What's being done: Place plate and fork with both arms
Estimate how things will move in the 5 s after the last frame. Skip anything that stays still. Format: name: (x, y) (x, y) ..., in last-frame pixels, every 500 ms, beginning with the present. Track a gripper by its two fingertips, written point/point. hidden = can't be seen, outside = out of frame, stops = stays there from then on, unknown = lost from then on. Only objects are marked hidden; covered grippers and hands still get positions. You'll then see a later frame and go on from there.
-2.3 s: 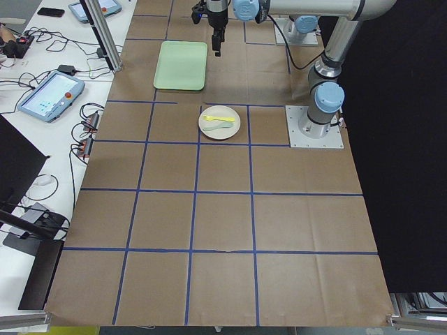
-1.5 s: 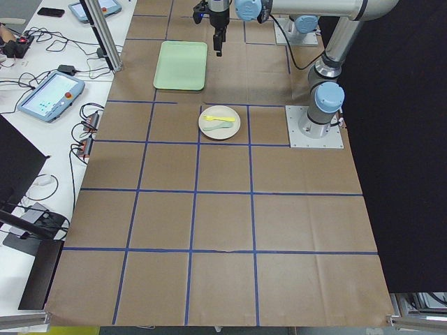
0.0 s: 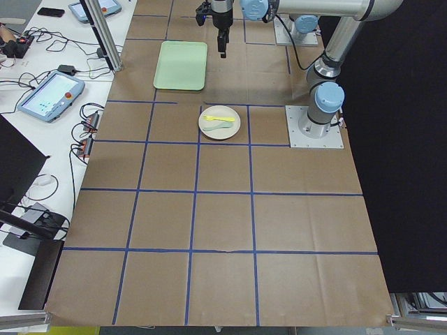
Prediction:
round cream plate: (219, 122) (219, 122) (219, 122) (219, 122) (219, 122) (219, 122) (219, 122) (216, 117) (210, 105) (203, 94) (195, 83)
yellow plastic fork: (219, 119) (219, 119) (219, 119) (219, 119) (219, 119) (219, 119) (219, 119) (216, 113) (209, 102) (203, 90) (200, 84)
pale green spoon: (219, 126) (219, 126) (219, 126) (219, 126) (219, 126) (219, 126) (219, 126) (216, 121) (210, 109) (203, 97) (200, 90)
robot's left gripper: (224, 58)/(226, 45) (229, 66)/(231, 53) (233, 106)/(235, 91) (231, 134)/(231, 118) (222, 145)/(222, 129) (220, 148)/(220, 131) (219, 143)/(219, 135) (217, 138)/(217, 137) (215, 136)/(215, 136) (209, 121)/(209, 120) (191, 92)/(191, 92)

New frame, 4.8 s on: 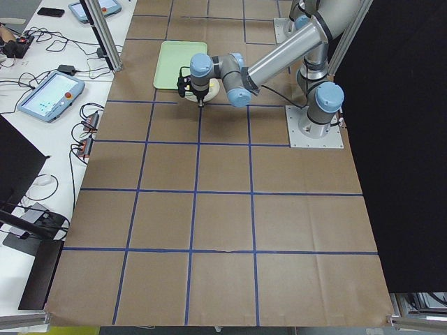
round cream plate: (200, 87) (190, 78) (180, 69) (176, 65) stops
yellow plastic fork: (200, 84) hidden hidden hidden hidden hidden hidden (177, 62) stops
pale green spoon: (200, 90) hidden hidden hidden hidden hidden hidden (178, 68) stops
robot's left gripper: (200, 104)/(200, 103) (182, 85)/(182, 84) (175, 82)/(175, 81) (175, 80)/(175, 80) (176, 79)/(176, 79) (176, 79)/(176, 78) (178, 79)/(178, 73) (184, 71)/(184, 56) (213, 53)/(213, 40) (230, 56)/(232, 43) (230, 64)/(231, 49)

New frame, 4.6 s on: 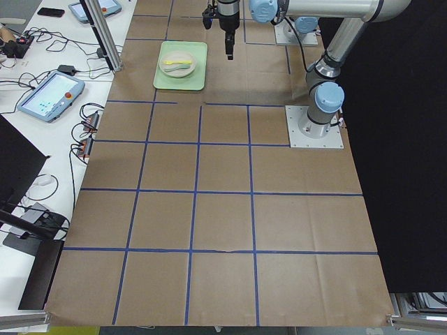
robot's left gripper: (231, 60)/(232, 46) (229, 64)/(229, 50) (224, 65)/(224, 50) (224, 64)/(225, 50) (224, 64)/(225, 50) (224, 65)/(225, 50) (224, 66)/(224, 52) (227, 67)/(228, 53) stops
robot's right gripper: outside (203, 4)/outside (188, 24)/(188, 13) (180, 41)/(180, 30) (179, 54)/(179, 46) (176, 61)/(176, 54) (175, 63)/(176, 57) (176, 65)/(176, 59) (177, 66)/(177, 61) stops

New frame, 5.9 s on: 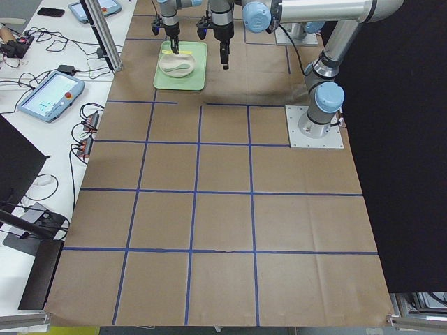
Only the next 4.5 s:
robot's right gripper: (176, 56)/(176, 54) (178, 48)/(179, 46) (180, 49)/(180, 47) (178, 50)/(179, 45) (177, 39)/(180, 29) (189, 14)/(190, 4) outside outside stops

